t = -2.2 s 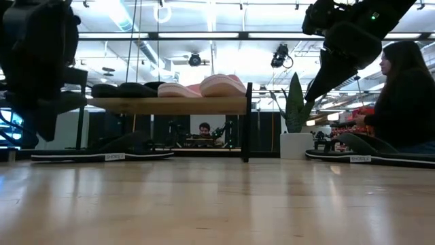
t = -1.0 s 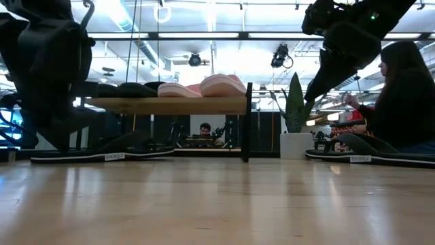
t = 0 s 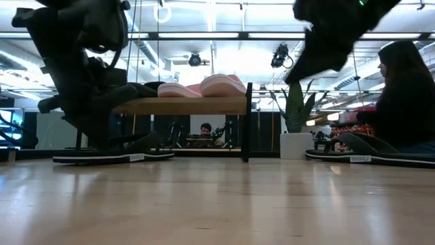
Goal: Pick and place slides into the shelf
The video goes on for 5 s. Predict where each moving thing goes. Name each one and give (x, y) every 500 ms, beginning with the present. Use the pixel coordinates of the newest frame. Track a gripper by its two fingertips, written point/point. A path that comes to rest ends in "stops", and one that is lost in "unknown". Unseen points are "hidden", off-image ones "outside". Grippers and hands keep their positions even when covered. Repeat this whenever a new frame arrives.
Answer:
black flip-flop with white stripe: (117, 152) (117, 152) (119, 152) (128, 151) (146, 150) (154, 150) (155, 151) (160, 150) stops
robot's left gripper: (105, 146)/(105, 146) (114, 146)/(114, 146) (102, 149)/(102, 149) (117, 159)/(117, 159) (146, 155)/(146, 155) (162, 152)/(162, 152) (163, 153)/(163, 153) (169, 150)/(169, 150) (174, 148)/(175, 148) (181, 88)/(182, 87) (160, 27)/(159, 24)
robot's right gripper: (287, 84)/(289, 86) (227, 84)/(227, 84) (226, 98)/(226, 99) (226, 99)/(227, 99) (226, 100)/(226, 100) (226, 100)/(227, 100) (226, 101)/(227, 101) (226, 101)/(227, 101) (226, 101)/(227, 101) (246, 125)/(247, 125) (326, 124)/(327, 124)

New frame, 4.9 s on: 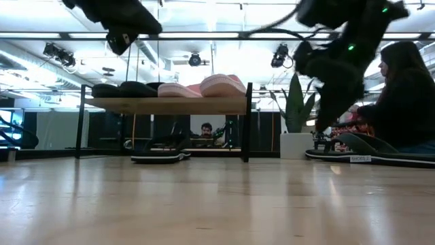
black flip-flop with white stripe: (370, 153) (370, 153) (370, 153) (370, 153) (370, 153) (370, 153) (370, 151) (369, 149) (359, 116) (329, 79) (282, 111)
robot's left gripper: (161, 29)/(160, 27) outside outside outside outside outside outside outside outside outside outside
robot's right gripper: (313, 135)/(313, 135) (342, 100)/(342, 101) (367, 109)/(368, 109) (377, 114)/(383, 113) (365, 135)/(375, 131) (358, 147)/(369, 143) (351, 149)/(361, 146) (350, 144)/(353, 143) (317, 120)/(318, 120) (287, 54)/(287, 55) (200, 121)/(201, 121)

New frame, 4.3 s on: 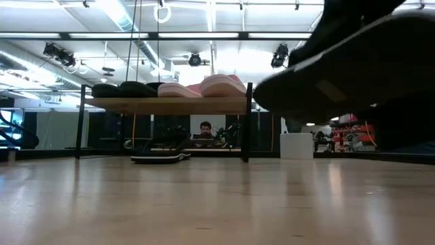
black flip-flop with white stripe: (348, 67) (301, 99) (254, 131) (225, 151) (224, 153) (223, 154) (220, 154) (211, 151) stops
robot's right gripper: (300, 61)/(300, 61) (224, 105)/(224, 106) (204, 147)/(205, 147) (195, 128)/(203, 129) (193, 126)/(202, 128) (220, 133)/(223, 133) (222, 153)/(223, 153) (204, 166)/(205, 166) (205, 159)/(205, 158) (195, 90)/(196, 90) outside

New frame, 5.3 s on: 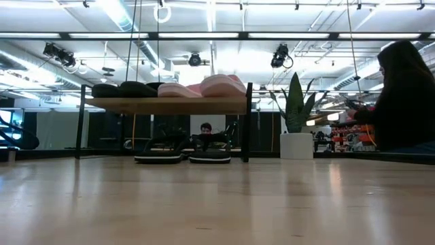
robot's left gripper: outside outside outside outside outside outside outside outside (96, 1)/outside (98, 22)/(96, 19) (96, 53)/(94, 50)
robot's right gripper: outside (384, 12)/(384, 13) (386, 11)/(385, 12) outside outside (328, 41)/(328, 42) (337, 41)/(336, 42) (337, 51)/(337, 52) (335, 59)/(335, 60) stops

